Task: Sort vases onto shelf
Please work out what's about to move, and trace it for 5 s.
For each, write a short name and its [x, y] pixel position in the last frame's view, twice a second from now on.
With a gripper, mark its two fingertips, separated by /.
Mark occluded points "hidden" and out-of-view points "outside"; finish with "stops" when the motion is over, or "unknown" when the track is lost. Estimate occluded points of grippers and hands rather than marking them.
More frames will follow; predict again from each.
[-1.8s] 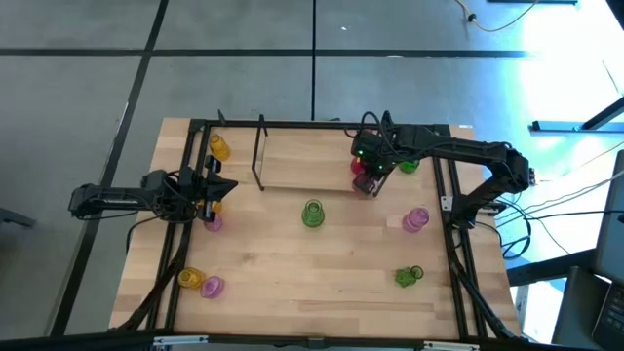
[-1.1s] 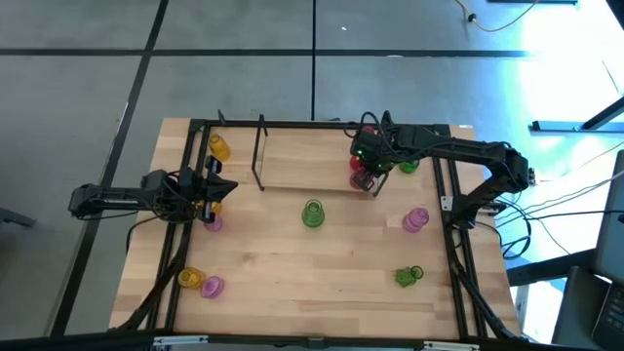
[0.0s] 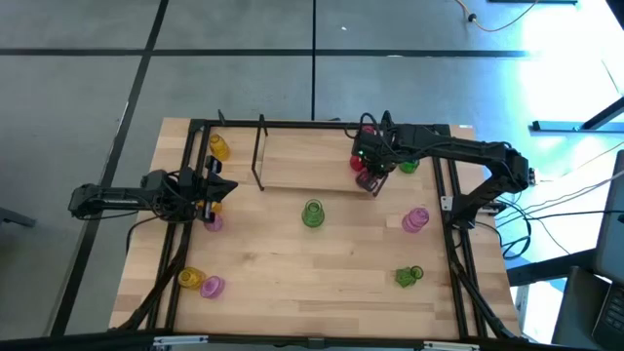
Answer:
robot's left gripper: [236, 184]/[236, 184] [236, 184]/[236, 184] [236, 184]/[236, 184] [241, 186]/[241, 187] [261, 192]/[261, 192] [270, 196]/[270, 196] stops
robot's right gripper: [373, 170]/[375, 169] [370, 169]/[375, 164] [368, 163]/[373, 158] [344, 198]/[346, 190] [323, 219]/[324, 211] [311, 226]/[313, 207] [317, 224]/[319, 208] [308, 225]/[310, 211] [311, 220]/[313, 209] [315, 216]/[316, 209] [318, 211]/[318, 209]

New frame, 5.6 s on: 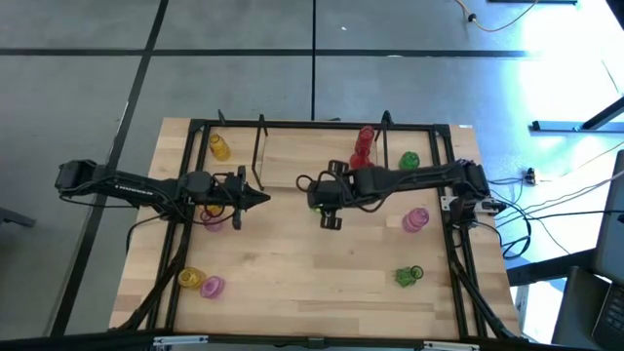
green bulb vase: [319, 201] hidden hidden hidden [344, 138] stops
robot's right gripper: [323, 195]/[323, 194] [333, 174]/[333, 173] [340, 150]/[340, 149] [345, 136]/[345, 135] [344, 135]/[345, 134] [344, 136]/[345, 134] [341, 136]/[342, 135] [342, 136]/[343, 135] [341, 138]/[344, 132] [342, 136]/[345, 129] [374, 147]/[379, 140]

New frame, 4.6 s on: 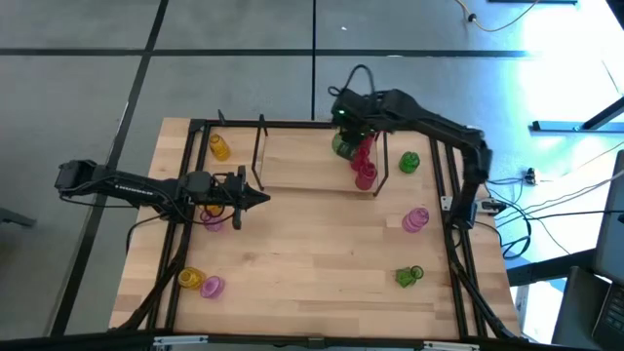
green star-shaped vase: [409, 276] [409, 276] [409, 276] [409, 276] [409, 276] [409, 276] [409, 276] [405, 275] [386, 277] [361, 257] [341, 218]
robot's right gripper: [347, 137]/[351, 130] [379, 155]/[384, 147] [394, 212]/[398, 205] [416, 265]/[421, 258] [417, 282]/[422, 275] [413, 282]/[418, 275] [410, 279]/[415, 272] [413, 273]/[413, 272] [398, 273]/[398, 272] [370, 252]/[370, 252] [350, 214]/[350, 214]

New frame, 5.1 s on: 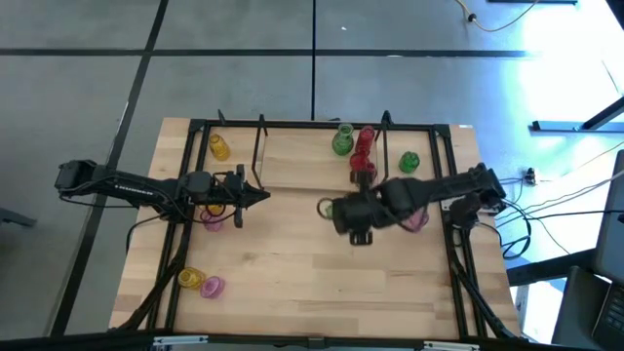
green star-shaped vase: [337, 210] [339, 177] [338, 167] stops
robot's right gripper: [347, 205]/[347, 205] [342, 169]/[342, 169] [344, 156]/[344, 156] [341, 161]/[341, 161] [341, 158]/[341, 158] [342, 158]/[342, 158] [341, 158]/[341, 155] [342, 156]/[342, 150] [343, 156]/[344, 150] [343, 157]/[344, 150] [352, 161]/[354, 154]

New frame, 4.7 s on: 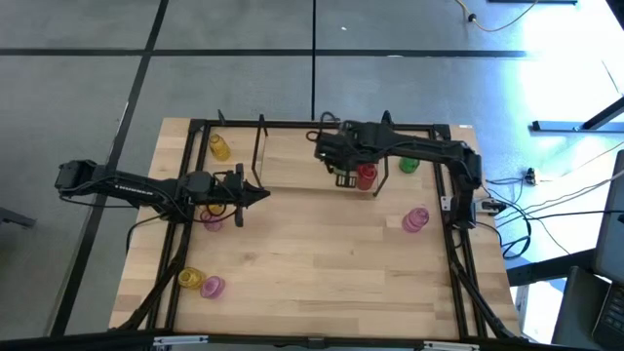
robot's right gripper: [344, 159]/[345, 152] [361, 158]/[363, 151] [389, 155]/[398, 141] [414, 157]/[424, 148] [414, 156]/[424, 151] [412, 153]/[422, 150] [408, 157]/[418, 154] [411, 157]/[415, 155] [415, 158]/[420, 156] [414, 155]/[418, 153] [416, 150]/[421, 147]

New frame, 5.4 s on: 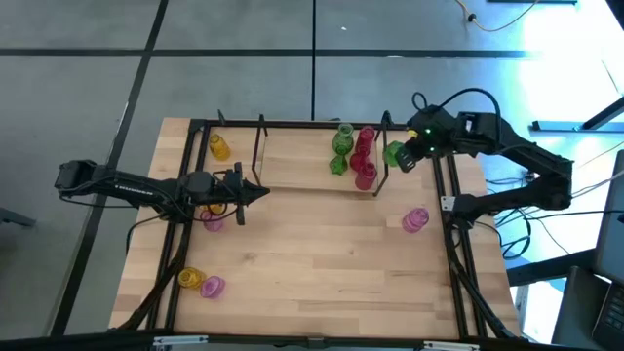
green textured round vase: [395, 154] [363, 164] [349, 175] [343, 181] stops
robot's left gripper: [270, 190]/[270, 191] [270, 190]/[270, 190] [270, 190]/[270, 191] [270, 190]/[270, 191] [270, 190]/[270, 191] [270, 190]/[270, 191] [270, 190]/[270, 191] [270, 190]/[270, 191] [269, 183]/[269, 184] [258, 162]/[262, 172] [226, 140]/[233, 148]
robot's right gripper: [401, 149]/[405, 146] [368, 161]/[372, 156] [352, 173]/[354, 168] [344, 179]/[346, 175] [341, 180]/[343, 176] [343, 176]/[345, 172] [341, 176]/[343, 171] [340, 178]/[345, 169] [330, 172]/[333, 161] [337, 184]/[340, 172] [340, 193]/[342, 181]

